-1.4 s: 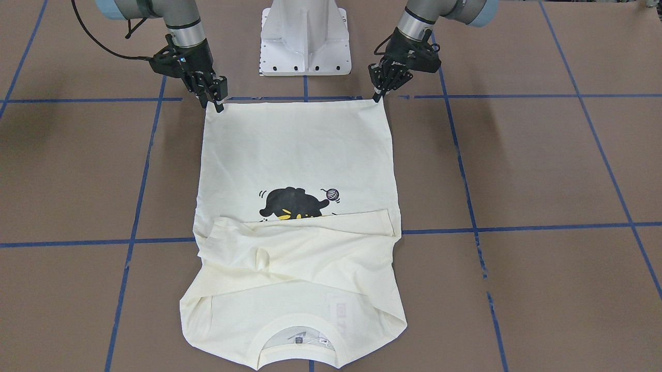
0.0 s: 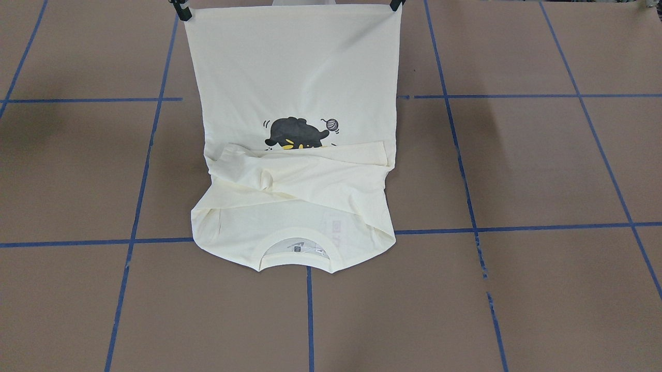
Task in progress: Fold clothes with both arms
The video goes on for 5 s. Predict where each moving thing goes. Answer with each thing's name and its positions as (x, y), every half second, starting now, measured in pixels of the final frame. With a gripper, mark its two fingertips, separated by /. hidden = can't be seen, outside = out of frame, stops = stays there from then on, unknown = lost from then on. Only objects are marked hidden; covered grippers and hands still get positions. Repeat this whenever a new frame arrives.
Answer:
cream T-shirt: (295, 132) (296, 154) (297, 177) (299, 197) stops
robot's left gripper: (394, 12)/(393, 12) (401, 57)/(400, 57) (418, 140)/(417, 140) (408, 207)/(407, 207) (405, 238)/(404, 238) (407, 227)/(392, 227) (426, 174)/(389, 165) (415, 152)/(390, 148) (403, 147)/(383, 144) (395, 146)/(382, 145) (390, 147)/(389, 147)
robot's right gripper: (188, 21)/(187, 20) (180, 54)/(179, 54) (180, 143)/(179, 143) (185, 211)/(184, 211) (183, 235)/(182, 234) (191, 234)/(181, 231) (202, 227)/(166, 221) stops

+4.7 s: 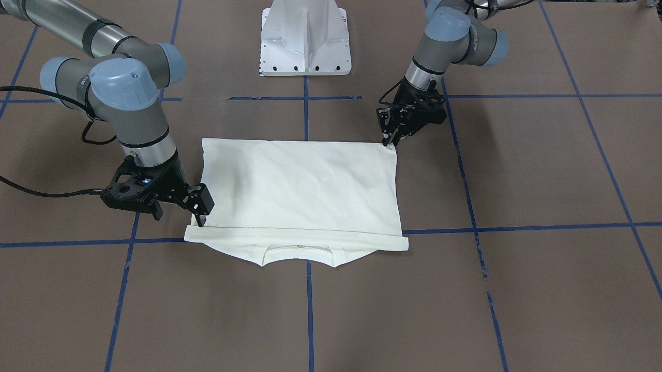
cream T-shirt: (299, 198) (303, 200) (314, 205) (340, 218) (346, 233) (352, 248) (358, 262) stops
robot's left gripper: (394, 146)/(383, 145) (391, 148)/(391, 148) (415, 169)/(415, 169) (454, 223)/(453, 223) (452, 292)/(452, 292) (455, 325)/(455, 325) (470, 308)/(438, 306) (474, 293)/(431, 287) (473, 292)/(430, 286) (474, 289)/(431, 284) (474, 285)/(432, 280)
robot's right gripper: (202, 225)/(162, 218) (202, 224)/(162, 218) (202, 224)/(162, 218) (204, 222)/(164, 216) (206, 219)/(166, 214) (217, 211)/(178, 205) (251, 211)/(216, 204) (282, 226)/(260, 219) (285, 222)/(267, 216) (287, 218)/(271, 213) (286, 215)/(284, 214)

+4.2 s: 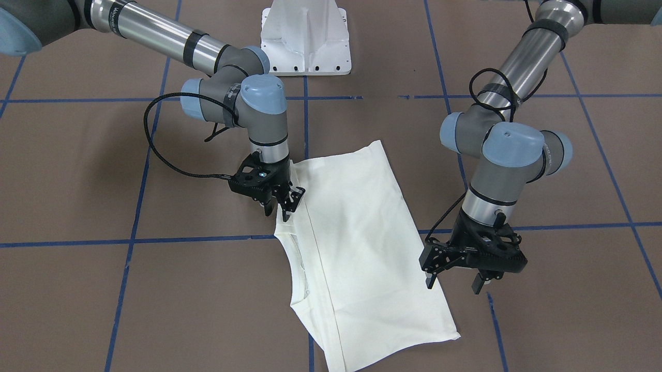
cream T-shirt: (358, 262) (358, 262) (357, 262) (324, 240) (306, 228) (299, 223) (294, 220) stops
robot's left gripper: (473, 291)/(430, 286) (475, 287)/(432, 282) (474, 282)/(432, 276) (468, 276)/(426, 269) (451, 260)/(411, 252) (417, 219)/(381, 209) (411, 209)/(376, 199) stops
robot's right gripper: (286, 220)/(269, 215) (286, 217)/(275, 214) (286, 213)/(286, 213) (261, 192)/(261, 192) (230, 166)/(228, 165) (243, 147)/(217, 145) (251, 129)/(216, 135) (248, 124)/(217, 131) (254, 121)/(233, 126) (246, 127)/(246, 127) (243, 131)/(243, 131)

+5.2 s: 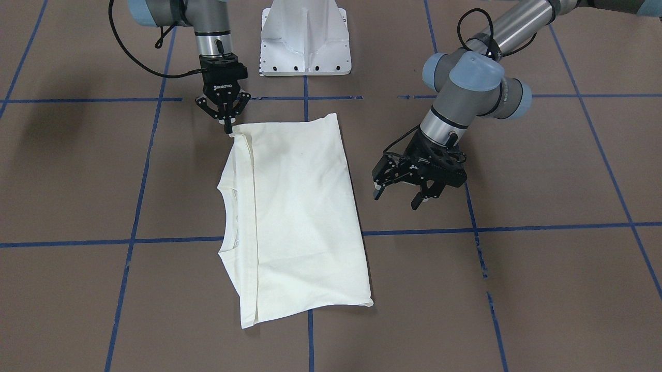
robot's left gripper: (411, 208)/(376, 198) (410, 208)/(375, 198) (409, 207)/(375, 197) (387, 188)/(354, 179) (351, 140)/(325, 135) (338, 124)/(322, 124) (329, 115)/(312, 115) (324, 113)/(308, 114) stops
robot's right gripper: (230, 134)/(230, 134) (207, 131)/(207, 131) (222, 126)/(202, 126) (241, 116)/(209, 123) (219, 123)/(191, 129) (210, 131)/(183, 135) stops

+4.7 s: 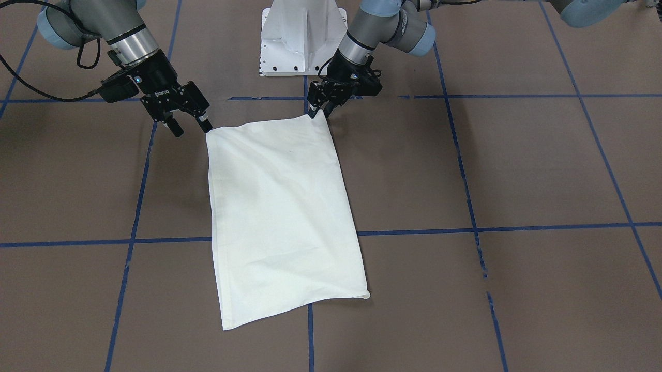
robot's right gripper: (209, 133)/(182, 137) (209, 133)/(182, 137) (209, 133)/(182, 137) (210, 137)/(187, 138) (227, 139)/(209, 133) (251, 130)/(233, 120) (255, 130)/(238, 119) (254, 137)/(238, 125) (258, 137)/(243, 126) (254, 136)/(251, 134) (254, 132)/(254, 131)

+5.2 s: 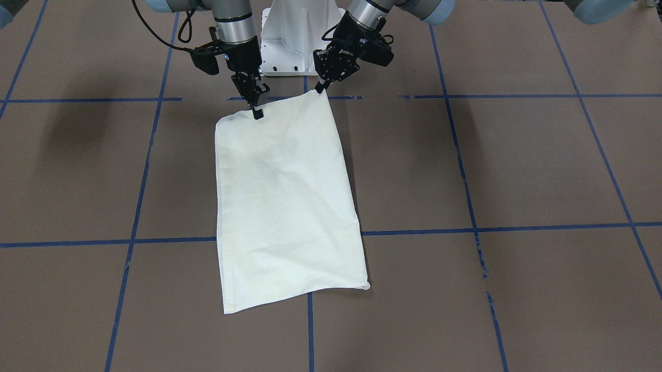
cream T-shirt: (286, 206) (289, 186) (293, 165) (294, 171) (295, 186) (296, 198) stops
robot's left gripper: (319, 94)/(318, 94) (325, 57)/(324, 56) (328, 60)/(327, 60) (329, 102)/(328, 102) (329, 141)/(328, 141) (334, 182)/(333, 182) (342, 195)/(341, 195) (344, 199)/(343, 199) (359, 200)/(334, 199) (382, 202)/(344, 196) (385, 202)/(347, 196)
robot's right gripper: (258, 120)/(258, 119) (259, 73)/(258, 72) (258, 84)/(258, 84) (260, 137)/(260, 136) (267, 181)/(266, 181) (266, 206)/(265, 206) (261, 213)/(261, 212) (264, 216)/(262, 215) (280, 216)/(260, 209) (296, 199)/(262, 196) (300, 181)/(265, 184)

